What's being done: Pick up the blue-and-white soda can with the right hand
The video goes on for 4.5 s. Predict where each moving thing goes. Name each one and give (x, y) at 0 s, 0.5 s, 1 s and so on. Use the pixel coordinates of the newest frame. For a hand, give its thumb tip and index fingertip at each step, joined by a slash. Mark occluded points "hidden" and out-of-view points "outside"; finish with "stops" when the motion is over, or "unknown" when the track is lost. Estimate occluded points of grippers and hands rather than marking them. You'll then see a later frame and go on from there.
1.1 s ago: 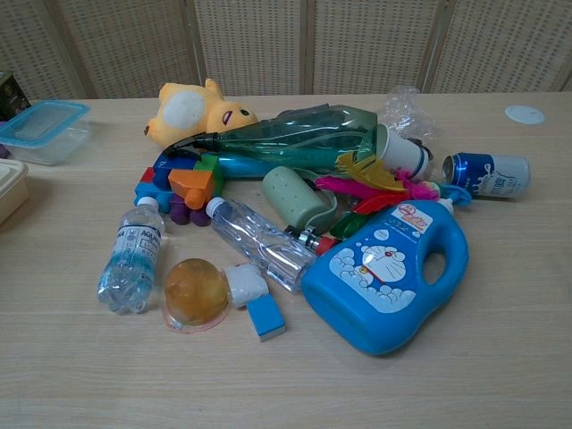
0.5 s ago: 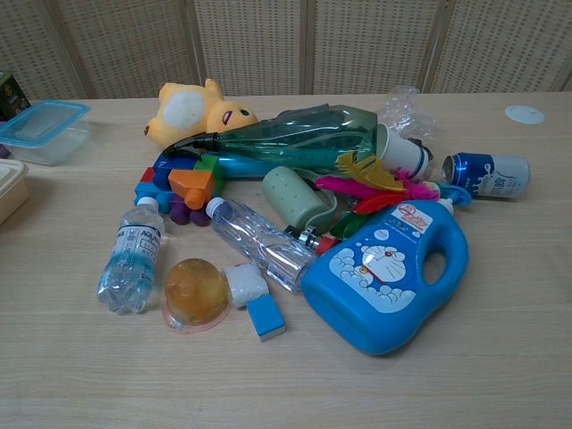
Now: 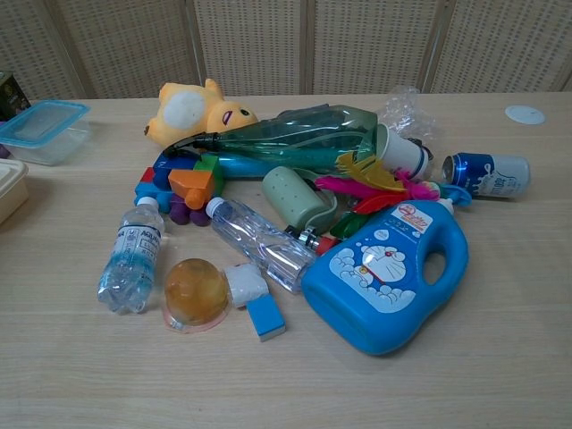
blue-and-white soda can: (486, 175) (486, 175) (486, 175) (486, 175) (486, 175) (486, 175) (486, 175) (489, 172) (499, 144) (509, 112)
right robot hand: outside (554, 151)/(524, 68) (516, 183)/(481, 106) (497, 193)/(467, 125) (496, 196)/(466, 134) (500, 201)/(471, 144) (493, 199)/(471, 154) (493, 194)/(479, 152) (502, 170)/(491, 122) (510, 141)/(502, 88)

